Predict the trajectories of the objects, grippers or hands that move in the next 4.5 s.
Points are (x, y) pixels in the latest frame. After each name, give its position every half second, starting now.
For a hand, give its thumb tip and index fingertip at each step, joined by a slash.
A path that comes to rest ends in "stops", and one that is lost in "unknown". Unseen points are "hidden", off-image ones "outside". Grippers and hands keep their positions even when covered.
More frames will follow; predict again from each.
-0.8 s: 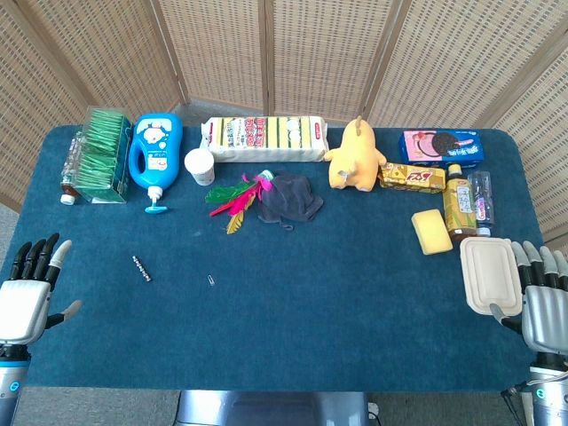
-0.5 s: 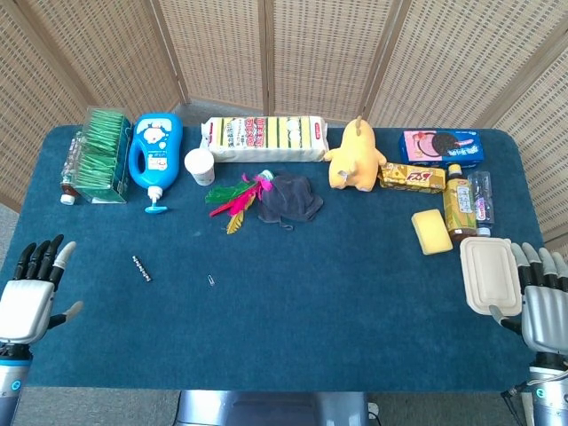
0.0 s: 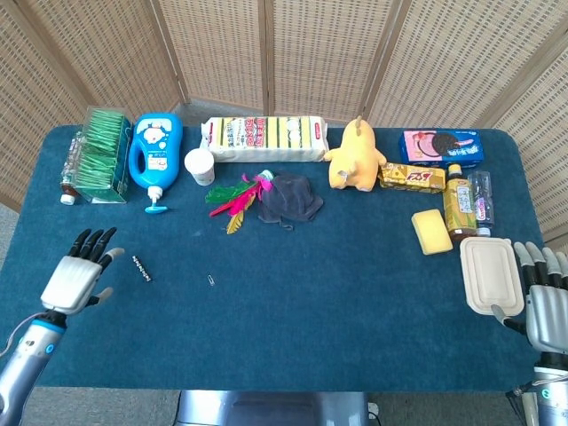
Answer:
silver beaded metal rod: (142, 269) (142, 269) (142, 269) (142, 269) (142, 269) (142, 269) (141, 269) (139, 264) (144, 257) (165, 248)
left robot hand: (111, 290)/(122, 251) (119, 275)/(131, 247) (128, 263)/(140, 245) (133, 260)/(144, 245) (136, 261)/(145, 247) (137, 262)/(147, 249) (138, 263)/(147, 249) (135, 259)/(144, 245) (138, 251)/(148, 238) (164, 248)/(176, 237)

